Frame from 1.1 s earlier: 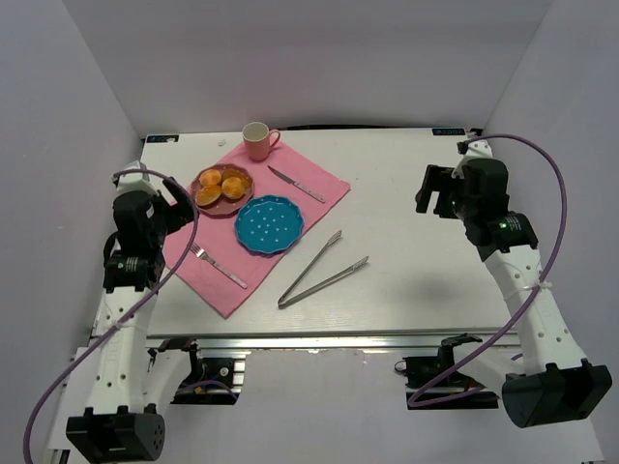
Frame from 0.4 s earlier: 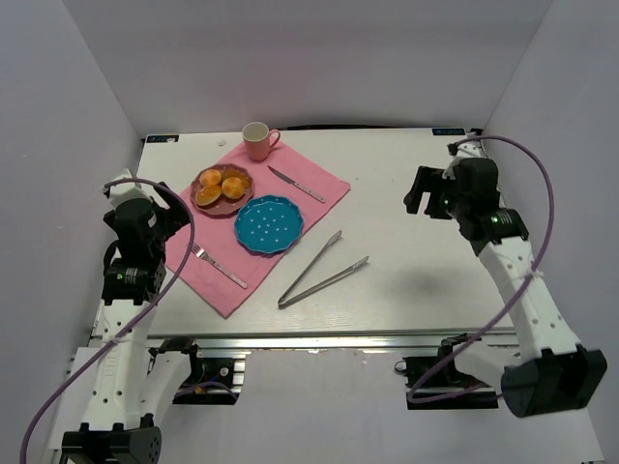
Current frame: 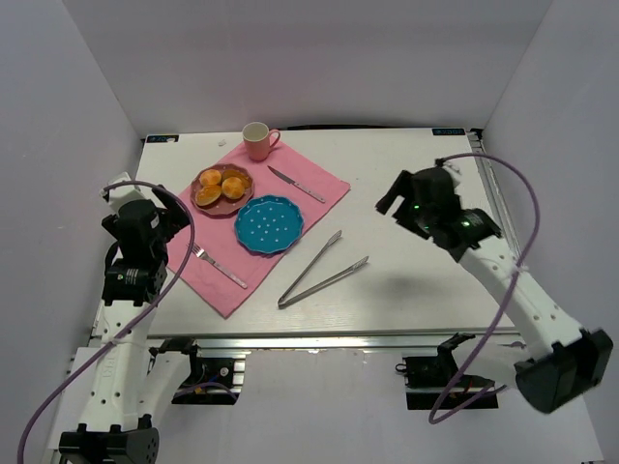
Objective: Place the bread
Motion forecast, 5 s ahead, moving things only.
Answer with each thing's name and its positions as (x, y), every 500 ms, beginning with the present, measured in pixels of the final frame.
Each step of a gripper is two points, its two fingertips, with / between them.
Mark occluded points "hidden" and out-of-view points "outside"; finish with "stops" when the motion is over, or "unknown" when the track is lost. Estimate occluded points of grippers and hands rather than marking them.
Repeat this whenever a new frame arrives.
metal tongs: (320, 274) (320, 274) (320, 274) (320, 277) (319, 278) (322, 265) (299, 258) (273, 234) (258, 204) stops
robot's left gripper: (143, 225)/(175, 206) (147, 225)/(179, 207) (147, 229)/(180, 212) (145, 233)/(179, 215) (144, 234)/(177, 216) (145, 234)/(179, 217) (135, 228)/(169, 208) (139, 221)/(173, 201) (133, 219)/(166, 196) stops
robot's right gripper: (378, 205)/(405, 221) (301, 255)/(325, 275) (301, 270)/(321, 292) (305, 275)/(323, 295) (311, 280)/(322, 290) (314, 266)/(334, 271) (297, 263)/(317, 257) (269, 232)/(285, 223) (258, 209)/(272, 200) (259, 214)/(272, 205) (260, 215)/(274, 206)

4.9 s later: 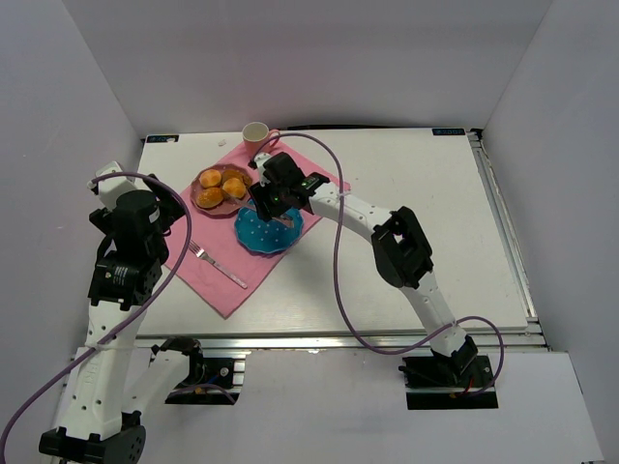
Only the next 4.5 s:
metal tongs: (260, 207) (261, 204) (268, 188) (289, 236) (292, 244) (293, 242) (357, 245) (365, 284) (366, 289) (366, 290)
round bread roll: (234, 188) (234, 186) (239, 165) (265, 213) (271, 222) stops
robot's left gripper: (131, 219)/(164, 197) (131, 220)/(165, 198) (133, 220)/(167, 199) (140, 224)/(173, 204) (144, 231)/(178, 211) (145, 231)/(179, 212) (157, 235)/(189, 217) (163, 238)/(195, 223) (161, 238)/(194, 223) (156, 236)/(189, 220)
robot's right gripper: (260, 216)/(274, 206) (265, 212)/(272, 208) (270, 197)/(277, 193) (293, 247)/(301, 242) (289, 254)/(305, 247) (288, 251)/(307, 243) (346, 242)/(367, 255) (325, 258)/(342, 272) (332, 256)/(352, 269) (383, 287)/(404, 302)

